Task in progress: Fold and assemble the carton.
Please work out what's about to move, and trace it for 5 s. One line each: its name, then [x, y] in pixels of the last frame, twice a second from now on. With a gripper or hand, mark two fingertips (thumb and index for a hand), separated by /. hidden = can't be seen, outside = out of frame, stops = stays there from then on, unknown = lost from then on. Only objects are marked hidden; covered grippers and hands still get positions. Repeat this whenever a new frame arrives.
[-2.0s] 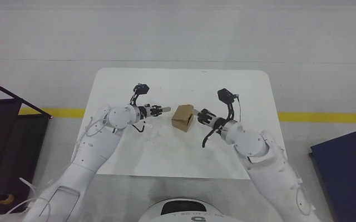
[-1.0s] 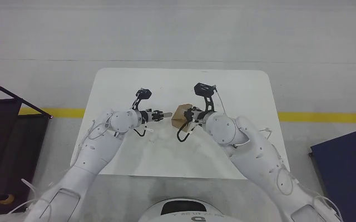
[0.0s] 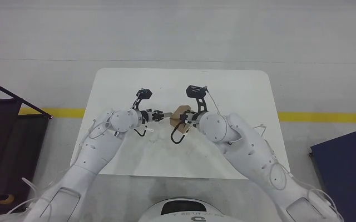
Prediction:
robot's right gripper: [176, 114]/[187, 115] [176, 113]/[187, 115] [181, 113]/[182, 113] [183, 114]/[183, 114] [183, 114]/[183, 115] [186, 112]/[191, 115] [184, 116]/[191, 129] [189, 113]/[191, 124] [189, 115]/[190, 124] [187, 116]/[188, 124] [185, 116]/[187, 124]

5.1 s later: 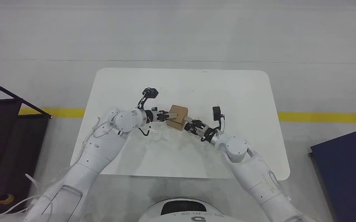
robot's left gripper: [158, 112]/[178, 116] [160, 110]/[178, 114] [163, 108]/[177, 109] [163, 111]/[172, 110] [159, 114]/[162, 109] [163, 117]/[167, 111] [168, 116]/[172, 111] [169, 116]/[174, 111] [169, 116]/[174, 110] stops
robot's right gripper: [185, 116]/[187, 124] [184, 115]/[187, 124] [189, 112]/[191, 124] [190, 110]/[193, 126] [189, 112]/[188, 127] [184, 114]/[183, 126] stops

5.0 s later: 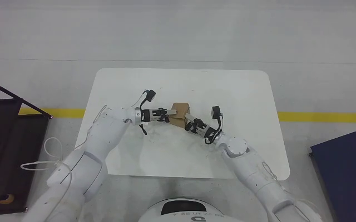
robot's right gripper: [186, 114]/[187, 124] [186, 114]/[187, 124] [195, 108]/[193, 119] [190, 110]/[189, 120] [190, 110]/[189, 121] [191, 109]/[190, 120] [188, 111]/[188, 122] [188, 111]/[188, 123] [189, 111]/[189, 123] [191, 110]/[190, 122] [188, 112]/[188, 122]

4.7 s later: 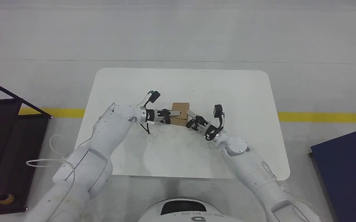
robot's left gripper: [171, 119]/[180, 113] [171, 119]/[181, 113] [171, 119]/[181, 113] [171, 117]/[180, 112] [168, 113]/[177, 108] [158, 106]/[165, 100] [154, 105]/[160, 100] [148, 102]/[153, 97] [142, 99]/[146, 94] stops
robot's right gripper: [189, 110]/[189, 122] [188, 113]/[188, 120] [189, 109]/[189, 119] [189, 107]/[190, 118] [194, 105]/[193, 117] [188, 85]/[186, 98] [188, 87]/[187, 101] [188, 93]/[189, 104] [172, 97]/[183, 108] [172, 95]/[182, 106] [177, 94]/[185, 105]

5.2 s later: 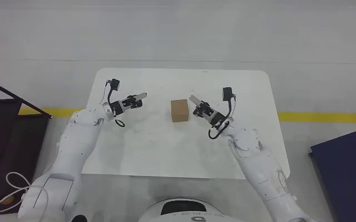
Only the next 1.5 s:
robot's right gripper: [191, 96]/[195, 106] [203, 92]/[197, 107] [194, 96]/[187, 111] [242, 93]/[220, 99]

